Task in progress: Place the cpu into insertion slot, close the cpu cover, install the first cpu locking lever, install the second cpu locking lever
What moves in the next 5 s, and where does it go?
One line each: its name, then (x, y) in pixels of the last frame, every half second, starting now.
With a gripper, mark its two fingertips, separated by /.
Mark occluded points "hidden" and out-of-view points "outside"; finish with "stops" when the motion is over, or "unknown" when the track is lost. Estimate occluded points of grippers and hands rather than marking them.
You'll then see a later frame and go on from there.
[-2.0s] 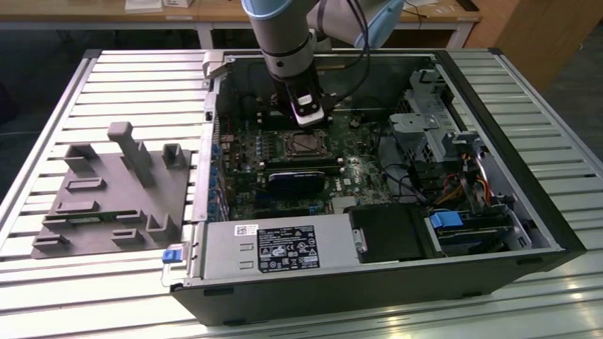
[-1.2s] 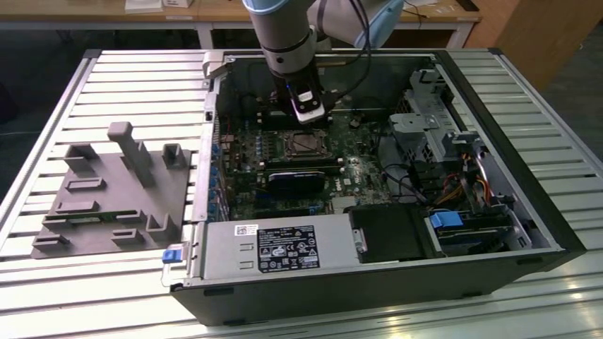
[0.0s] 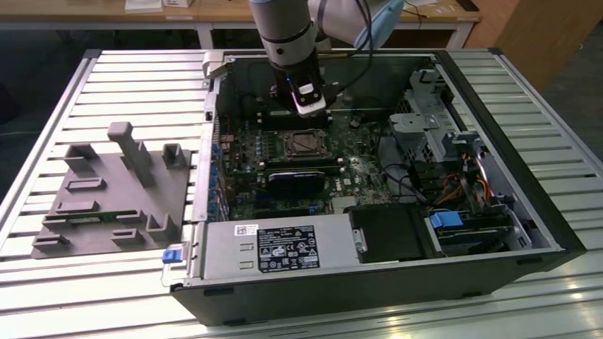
gripper: (312, 122)/(312, 122) (312, 123)/(311, 123) (310, 126)/(310, 126) (307, 128)/(307, 128) (306, 130)/(306, 130) (307, 133)/(307, 133) stops

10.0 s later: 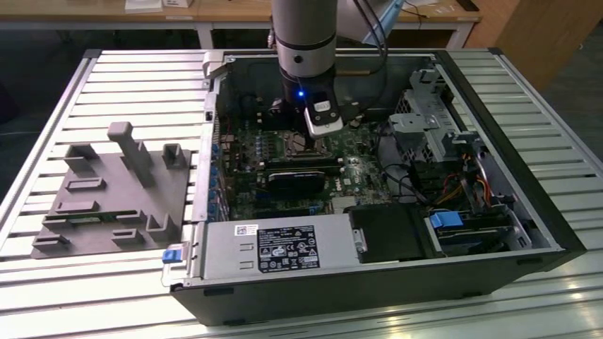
gripper: (312, 145)/(312, 145) (308, 146)/(308, 146) (307, 146)/(307, 146) (307, 147)/(307, 147) (306, 148)/(306, 148) (305, 149)/(305, 149) (303, 150)/(303, 150) (302, 149)/(302, 149) stops

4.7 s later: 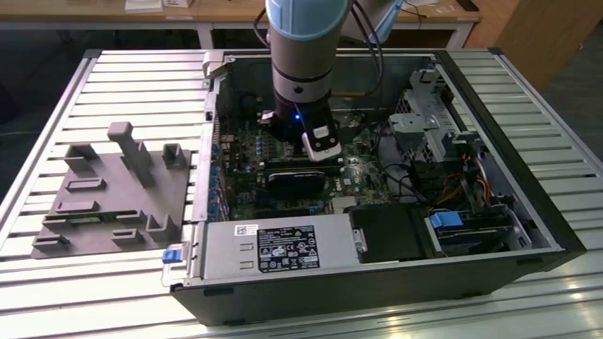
gripper: (299, 151)/(299, 151) (298, 153)/(297, 153) (296, 156)/(296, 156) (293, 156)/(293, 156) (292, 156)/(292, 156) stops

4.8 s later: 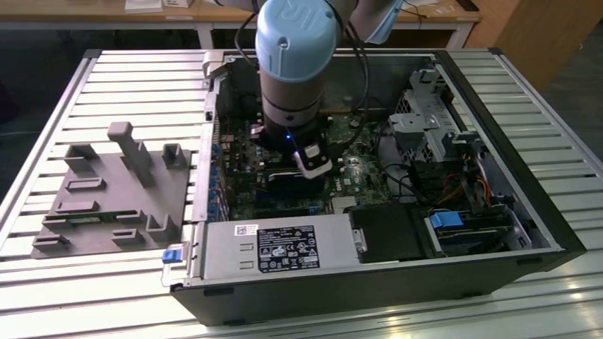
gripper: (288, 156)/(288, 156) (286, 156)/(286, 156) (286, 156)/(285, 156) (285, 157)/(285, 157) (285, 157)/(285, 157) (285, 157)/(285, 157) (285, 155)/(285, 155) (285, 152)/(285, 152) (290, 152)/(290, 152) (296, 152)/(296, 152) (301, 152)/(301, 152)

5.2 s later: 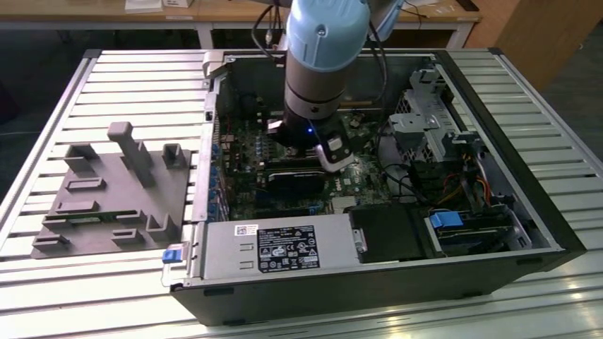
gripper: (302, 152)/(302, 152) (303, 152)/(303, 152) (304, 151)/(304, 151) (304, 149)/(304, 149) (305, 147)/(305, 147) (305, 145)/(305, 145) (306, 143)/(306, 143) (306, 141)/(306, 141) (306, 139)/(306, 139) (307, 136)/(307, 136) (307, 133)/(307, 133)

